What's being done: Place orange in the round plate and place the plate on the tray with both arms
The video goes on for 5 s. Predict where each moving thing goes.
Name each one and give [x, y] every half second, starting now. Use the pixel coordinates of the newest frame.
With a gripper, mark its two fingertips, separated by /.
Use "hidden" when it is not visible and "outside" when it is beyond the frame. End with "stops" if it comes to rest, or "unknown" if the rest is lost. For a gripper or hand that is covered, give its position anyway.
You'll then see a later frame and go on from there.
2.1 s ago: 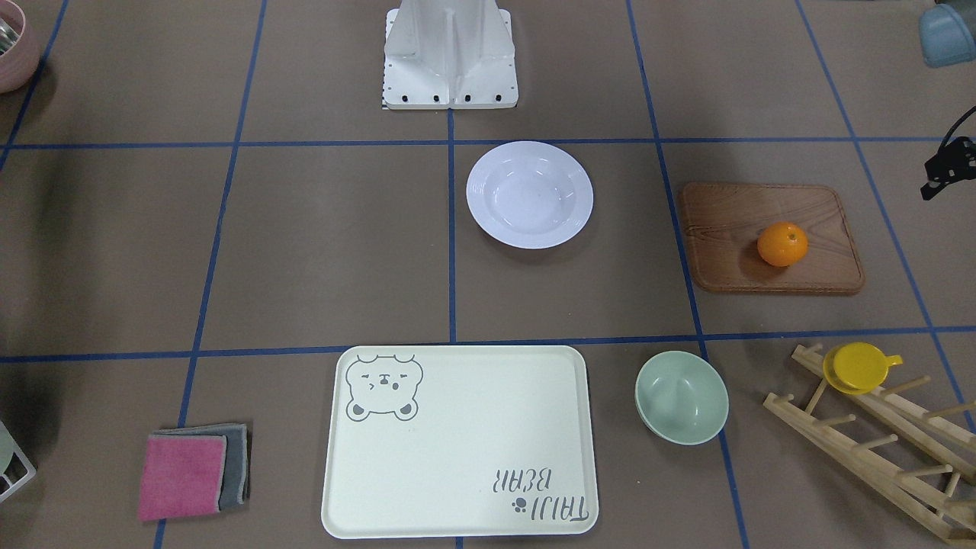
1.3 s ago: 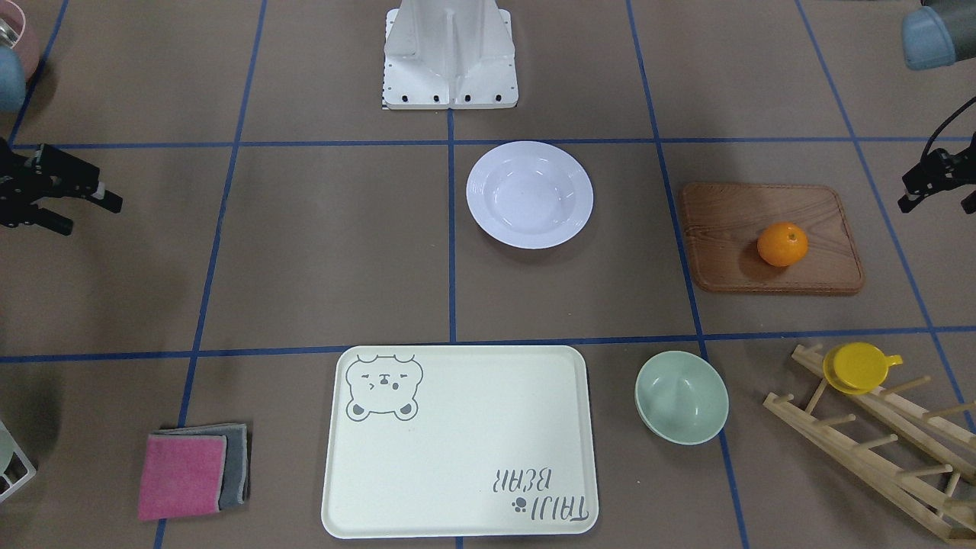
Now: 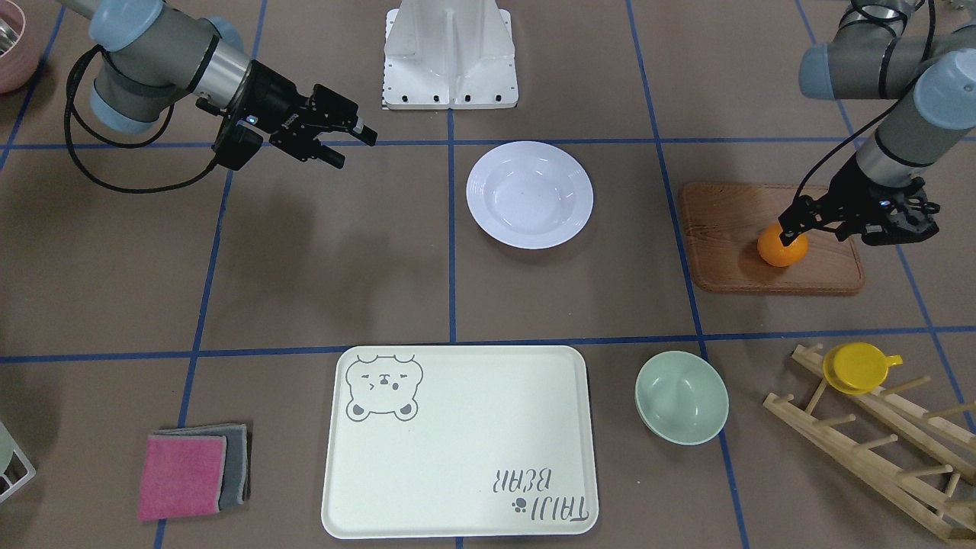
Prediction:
orange: [782, 244] [782, 244] [782, 244] [783, 244] [783, 243] [784, 243] [774, 241] [752, 238] [726, 234] [643, 215] [560, 197]
robot's left gripper: [836, 237]/[785, 241] [811, 250]/[763, 255] [809, 251]/[761, 256] [806, 248]/[758, 251] [812, 242]/[764, 244] [815, 243]/[767, 245] [810, 245]/[767, 249] [796, 244]/[760, 248] [746, 236]/[708, 241] [641, 221]/[605, 227] [581, 198]/[545, 203]
robot's right gripper: [375, 141]/[345, 163] [390, 135]/[360, 157] [393, 134]/[363, 156] [401, 132]/[371, 154] [404, 130]/[375, 152] [405, 130]/[376, 152] [406, 130]/[376, 152] [413, 130]/[383, 152] [453, 125]/[423, 149] [457, 152]/[426, 174] [472, 172]/[440, 191]

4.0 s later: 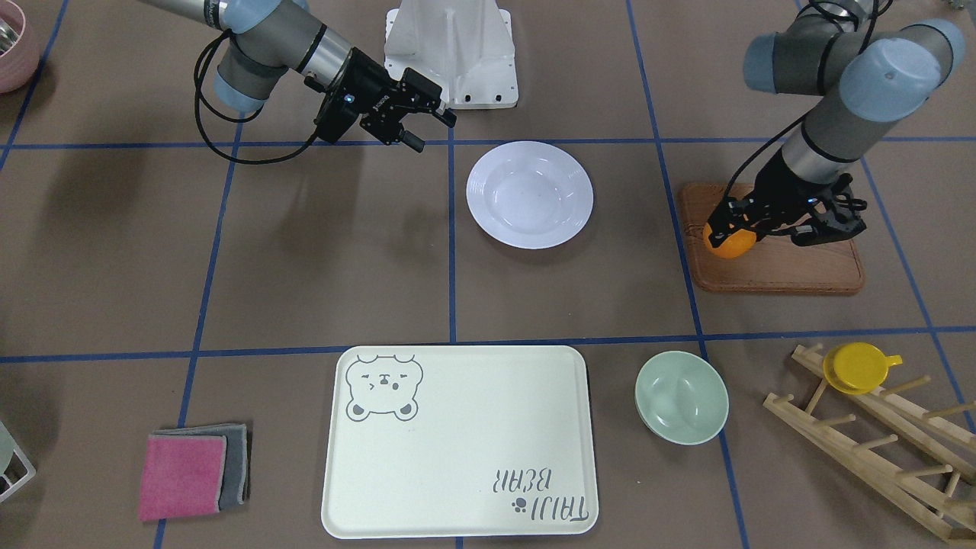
orange: [730, 235] [647, 216] [564, 198] [553, 200] [552, 201] [559, 200] [566, 199] [574, 195] [560, 275] [543, 359] [521, 390]
white round plate: [529, 195] [529, 195] [529, 195] [529, 195] [533, 195] [541, 193] [549, 190] [556, 186] [542, 261] [526, 340] [508, 369]
robot's left gripper: [752, 237]/[715, 242] [646, 222]/[609, 228] [583, 199]/[546, 204] [577, 188]/[532, 193] [587, 179]/[539, 182] [600, 177]/[552, 181] [619, 180]/[570, 184] [654, 185]/[603, 187] [763, 207]/[705, 201] [817, 227]/[755, 219] [822, 230]/[759, 222]
robot's right gripper: [452, 125]/[423, 148] [455, 150]/[424, 172] [471, 170]/[438, 190] [488, 186]/[454, 205] [502, 197]/[467, 214] [509, 195]/[478, 211] [510, 191]/[501, 196] [512, 186]/[511, 187] [500, 215]/[499, 216] [463, 310]/[462, 310] [427, 366]/[426, 366]

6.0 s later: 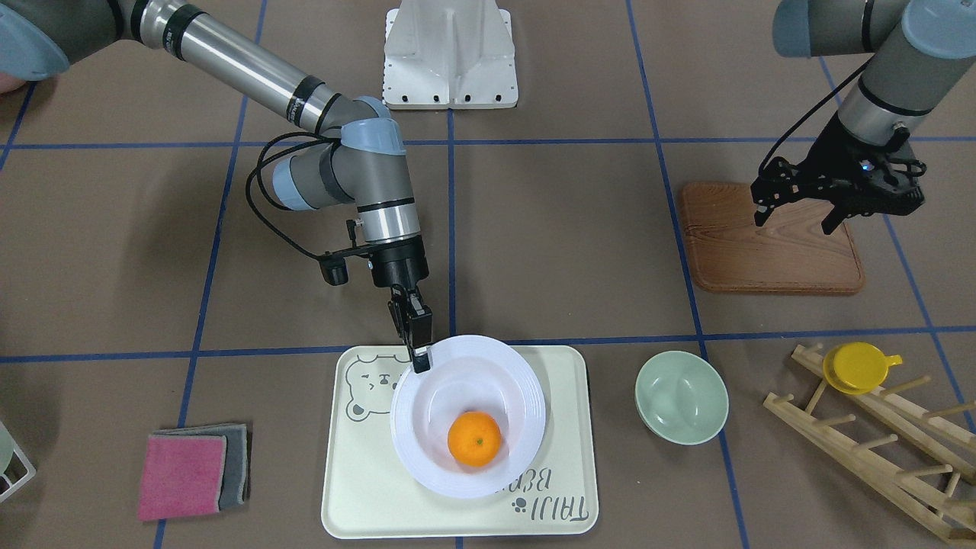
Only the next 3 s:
robot's left gripper: [822, 230]/[760, 222] [825, 230]/[763, 222] [833, 230]/[770, 221] [882, 227]/[817, 214] [942, 224]/[875, 209] [958, 211]/[892, 197] [966, 205]/[901, 193]
robot's right gripper: [423, 370]/[422, 369] [436, 361]/[417, 355] [410, 336]/[357, 332] [288, 339]/[224, 345] [77, 287]/[5, 301] outside outside

